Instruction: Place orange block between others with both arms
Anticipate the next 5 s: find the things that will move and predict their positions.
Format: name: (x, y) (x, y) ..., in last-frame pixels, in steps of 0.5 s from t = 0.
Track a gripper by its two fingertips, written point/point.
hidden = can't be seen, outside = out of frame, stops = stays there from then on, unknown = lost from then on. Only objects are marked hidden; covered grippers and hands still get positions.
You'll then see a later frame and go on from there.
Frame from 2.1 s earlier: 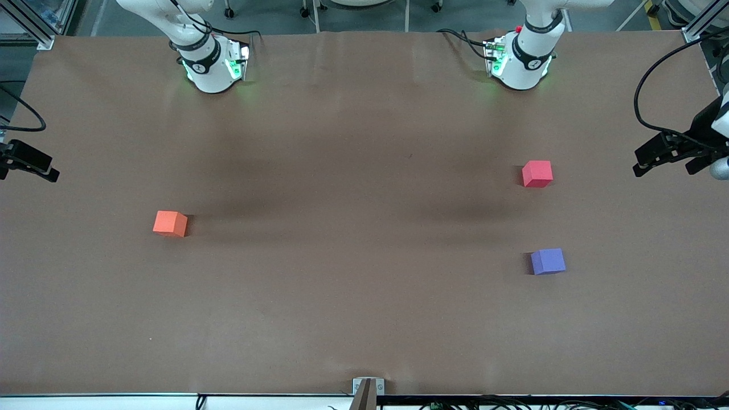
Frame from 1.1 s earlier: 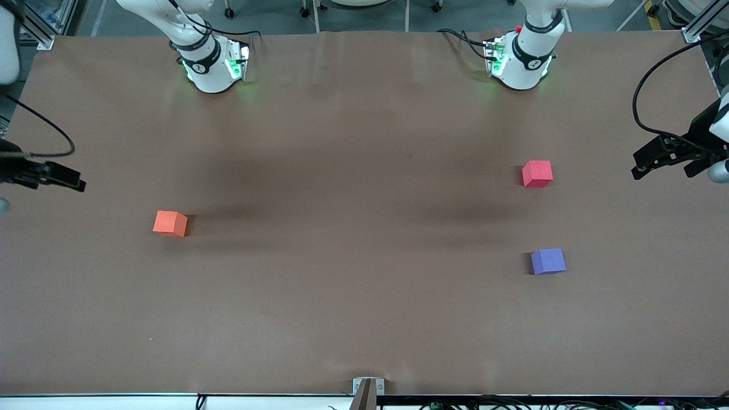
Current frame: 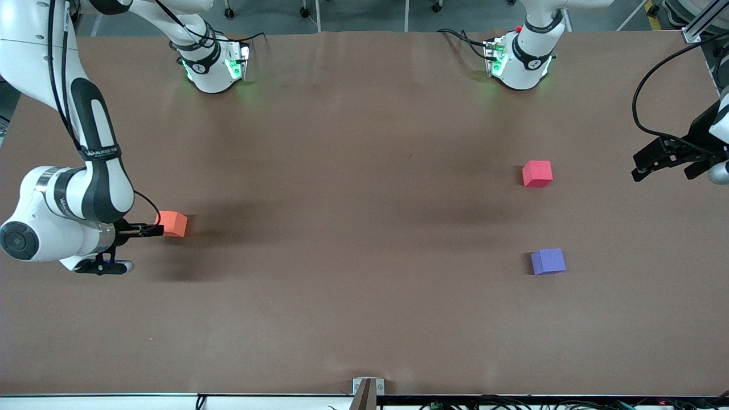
orange block: (171, 223) (171, 223) (171, 223) (171, 223) (195, 229) (232, 239) (316, 228) (357, 217) (365, 214) stops
robot's left gripper: (637, 178)/(685, 175) (637, 178)/(685, 176) (636, 178)/(684, 176) (635, 178)/(683, 176) (635, 178)/(683, 176) (634, 178)/(682, 176) (634, 179)/(682, 176) (633, 179)/(682, 176) (632, 179)/(680, 176) (548, 191)/(591, 192) (489, 202)/(528, 202)
robot's right gripper: (129, 227)/(160, 228) (140, 223)/(170, 224) (147, 226)/(176, 226) (152, 224)/(176, 224) (158, 225)/(175, 225) (202, 245)/(220, 239) (311, 232)/(322, 217) (357, 221)/(361, 206) (371, 216)/(372, 201) (369, 224)/(370, 199) (325, 226)/(337, 196)

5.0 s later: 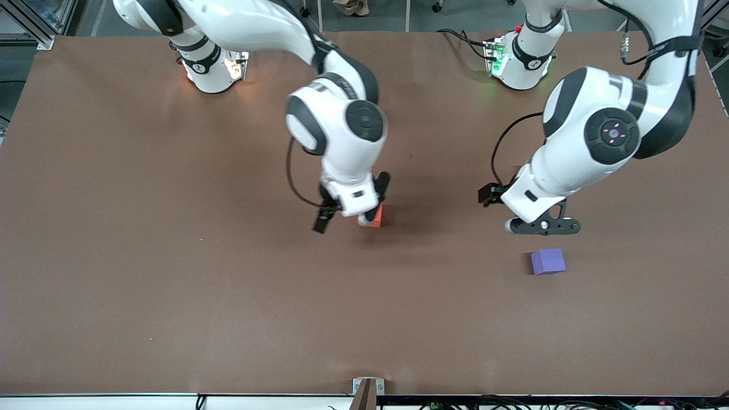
orange block: (370, 213) (370, 213) (370, 213) hidden hidden hidden (380, 214) (418, 218) (455, 223) hidden (526, 222)
robot's left gripper: (486, 203)/(525, 203) (415, 218)/(450, 214) (362, 224)/(394, 220) (354, 221)/(385, 219) (354, 220)/(384, 218) (354, 216)/(383, 215) (360, 217)/(379, 215) (390, 227)/(409, 222) (439, 226)/(459, 220) (486, 226)/(506, 221) (518, 226)/(538, 222)
robot's right gripper: (319, 228)/(332, 198) (204, 260)/(241, 240) (130, 258)/(173, 258) (22, 227)/(68, 237) (5, 181)/(49, 189) (6, 182)/(54, 185) (12, 176)/(59, 179) (22, 172)/(67, 175) (16, 159)/(63, 161) (15, 162)/(62, 164) (13, 164)/(60, 167)

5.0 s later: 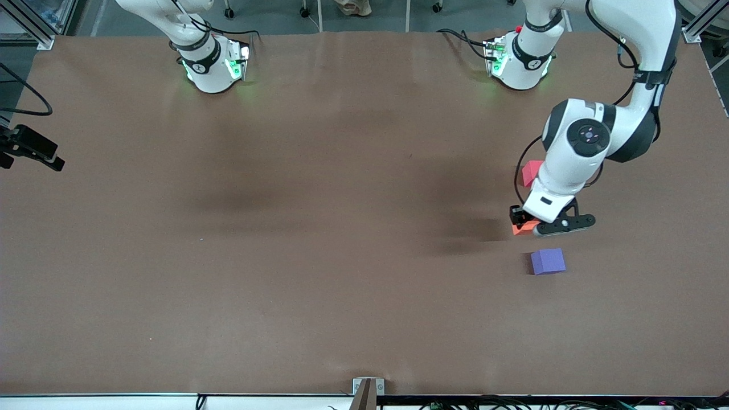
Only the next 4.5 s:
robot's left gripper: (520, 226)/(540, 222) (538, 223)/(558, 220) (529, 224)/(547, 221) (533, 224)/(551, 222) (532, 224)/(552, 222) (530, 224)/(560, 221) (552, 215)/(588, 212) (589, 198)/(630, 195) (620, 183)/(666, 179) (633, 156)/(683, 155)

